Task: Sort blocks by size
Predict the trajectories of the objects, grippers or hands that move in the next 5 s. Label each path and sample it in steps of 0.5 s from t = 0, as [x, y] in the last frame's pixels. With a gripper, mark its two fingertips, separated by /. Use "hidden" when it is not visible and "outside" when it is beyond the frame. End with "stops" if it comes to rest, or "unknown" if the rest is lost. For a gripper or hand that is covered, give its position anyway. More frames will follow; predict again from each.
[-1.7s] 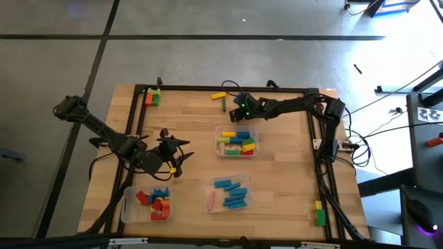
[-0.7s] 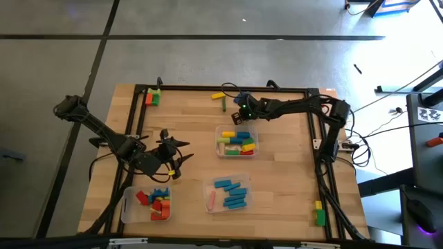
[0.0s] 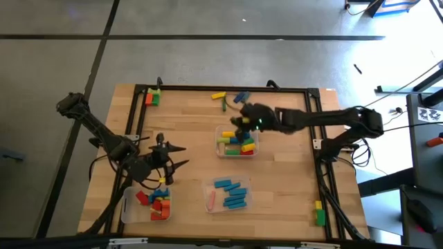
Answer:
flat teal block: [245, 98] [245, 98] [245, 98] [245, 98] [245, 98] [245, 98] hidden hidden [270, 121] stops
robot's left gripper: [187, 149]/[189, 160] [187, 149]/[189, 160] [187, 150]/[189, 160] [187, 149]/[189, 160] [187, 145]/[190, 156] [188, 140]/[192, 150] stops
robot's right gripper: [233, 121]/[234, 119] [230, 168]/[231, 165] [228, 184]/[228, 181] [230, 179]/[231, 167] [241, 113]/[248, 104] [247, 93]/[253, 89] [245, 95]/[248, 93] [262, 113]/[265, 110] [278, 120]/[280, 116] [277, 123]/[278, 114] [270, 125]/[268, 115]

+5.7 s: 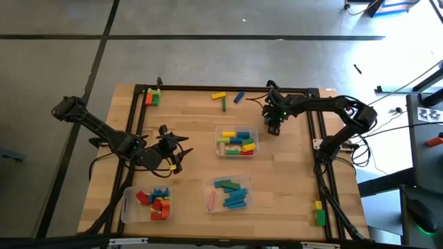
flat teal block: [267, 121] [259, 134] [251, 148] [240, 168] [232, 184] [229, 191] stops
chunky green block: [320, 217] [320, 217] [320, 217] [320, 217] [320, 217] [320, 217] [320, 217] [320, 217] [313, 215] hidden [311, 215]
robot's right gripper: [270, 126]/[271, 121] [273, 124]/[274, 120] [258, 138]/[260, 134] [239, 178]/[238, 173] [235, 195]/[234, 186] [259, 208]/[260, 196] [294, 208]/[299, 198] [316, 225]/[323, 216] [308, 220]/[314, 211] [304, 214]/[311, 206] [309, 215]/[317, 207]

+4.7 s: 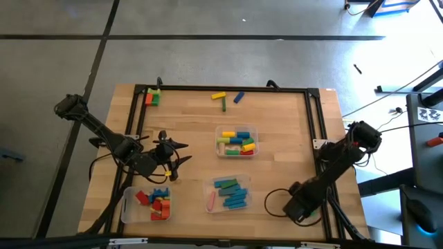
chunky green block: hidden [311, 215] [309, 214] [282, 206] [255, 197] [227, 191] [194, 191] [163, 191] [164, 194] stops
robot's right gripper: [309, 211]/[316, 204] [310, 215]/[318, 207] [305, 216]/[313, 209] [303, 214]/[308, 209] [280, 214]/[282, 209] [227, 196]/[227, 190] [193, 197]/[193, 190] [162, 196]/[161, 188] [157, 198]/[157, 187] [167, 200]/[165, 186] [201, 198]/[199, 186]

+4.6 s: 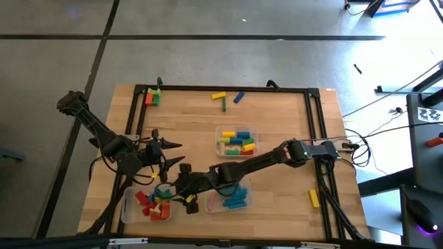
long yellow block: [314, 199] [314, 199] [314, 199] hidden hidden hidden hidden hidden hidden hidden [250, 195]
robot's right gripper: [172, 200]/[170, 187] [208, 195]/[207, 182] [246, 186]/[247, 174] [286, 187]/[291, 176] [312, 201]/[314, 190] [316, 203]/[315, 192] [291, 202]/[292, 191] [289, 206]/[295, 197] [289, 202]/[297, 196] [289, 199]/[291, 195] [260, 198]/[261, 193]

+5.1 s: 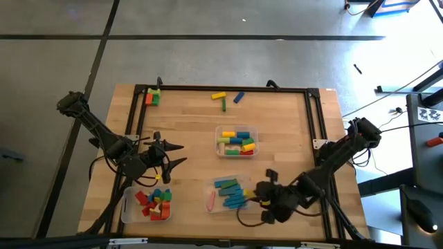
long yellow block: [250, 195] [234, 190] [224, 187] stops
robot's left gripper: [184, 147]/[187, 158] [184, 147]/[187, 158] [184, 147]/[187, 157] [193, 142]/[197, 151] [201, 126]/[205, 134] [198, 111]/[205, 118] [201, 107]/[207, 114] [198, 107]/[204, 115] [198, 107]/[203, 115] [198, 111]/[203, 119] [199, 114]/[204, 122]
robot's right gripper: [253, 198]/[254, 193] [232, 195]/[232, 189] [235, 191]/[236, 177] [248, 187]/[249, 175] [262, 169]/[265, 159] [265, 148]/[270, 140] [254, 117]/[260, 110] [242, 91]/[247, 86] [236, 94]/[241, 89] [245, 103]/[250, 97] [259, 111]/[263, 104]

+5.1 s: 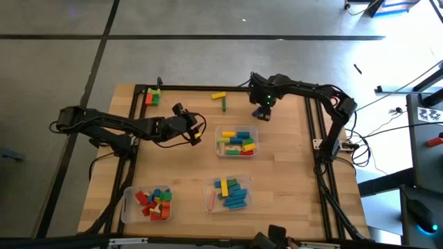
dark blue block: [257, 112] [257, 115] hidden hidden hidden [241, 160] [238, 180] [236, 189] stops
robot's right gripper: [261, 112]/[264, 105] [259, 116]/[257, 109] [259, 120]/[259, 114] [261, 119]/[262, 116] [262, 120]/[263, 116] [244, 152]/[244, 148] [239, 189]/[237, 184] [239, 182]/[237, 172] [230, 131]/[234, 122] [224, 106]/[231, 101] [221, 105]/[228, 101]

